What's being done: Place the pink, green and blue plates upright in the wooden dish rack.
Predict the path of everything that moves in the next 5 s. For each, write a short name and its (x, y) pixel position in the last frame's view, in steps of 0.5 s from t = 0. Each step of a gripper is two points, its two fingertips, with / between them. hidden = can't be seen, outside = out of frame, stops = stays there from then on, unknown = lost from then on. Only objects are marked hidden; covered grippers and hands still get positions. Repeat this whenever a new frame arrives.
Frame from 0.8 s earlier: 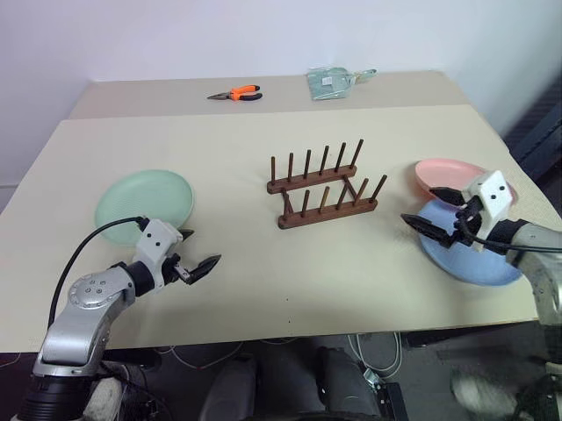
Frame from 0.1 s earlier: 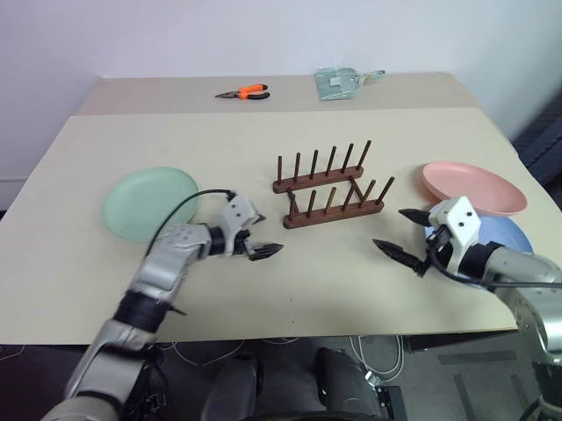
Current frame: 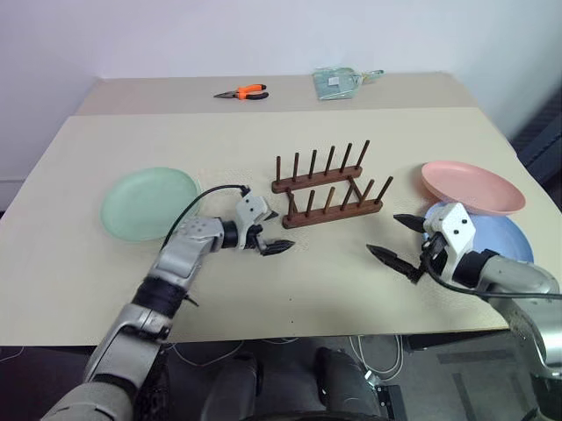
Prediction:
wooden dish rack: (329, 190) (334, 205) (330, 215) (335, 212) (335, 194) (334, 190) stops
pink plate: (473, 188) (473, 188) (465, 185) (473, 189) (473, 188) (471, 186) (467, 121) (433, 108) (399, 147) (391, 159) (392, 160)
green plate: (149, 204) (149, 204) (143, 208) (152, 205) (150, 206) (148, 206) (150, 206) (150, 205) (148, 204) (146, 200) (144, 192)
left gripper: (279, 214)/(295, 243) (287, 227)/(299, 247) (276, 230)/(283, 255) (293, 244)/(299, 259) (292, 233)/(298, 243) (306, 234)/(313, 246) (305, 231)/(312, 242) (298, 228)/(305, 238) (251, 196)/(274, 203) (182, 191)/(205, 195) (120, 217)/(126, 222)
right gripper: (366, 245)/(393, 217) (372, 262)/(398, 231) (380, 272)/(394, 254) (371, 247)/(378, 241) (384, 233)/(400, 214) (440, 219)/(449, 205) (459, 148)/(464, 142) (429, 124)/(434, 121) (430, 100)/(454, 89) (381, 125)/(412, 96) (278, 208)/(299, 158)

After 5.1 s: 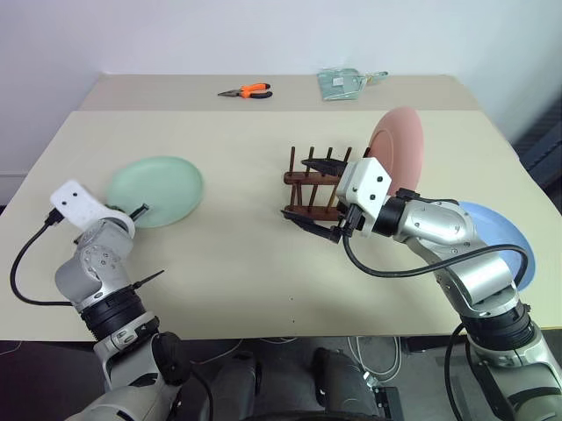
pink plate: (394, 160) (389, 159) (385, 157) stops
green plate: (155, 192) (220, 149) (285, 107) (336, 97) (341, 134) (340, 158) stops
blue plate: (481, 246) (477, 243) (472, 241) (471, 240) (470, 239) (472, 240) (474, 240) (504, 136) (385, 61) (289, 106) (296, 150)
left gripper: (121, 210)/(126, 216) (127, 143)/(143, 140) (132, 76)/(160, 64) (227, 181)/(247, 194) (268, 222)/(284, 243) (276, 228)/(292, 251) (283, 228)/(298, 252) (285, 231)/(299, 256) (271, 230)/(286, 253) (261, 228)/(276, 250) (261, 230)/(276, 251)
right gripper: (280, 210)/(300, 161) (284, 185)/(296, 155) (287, 159)/(292, 148) (328, 117)/(333, 115) (325, 136)/(333, 135) (370, 118)/(399, 98) (409, 215)/(421, 203) (454, 156)/(465, 151) (361, 54)/(371, 53) (280, 72)/(288, 72) (282, 104)/(294, 103)

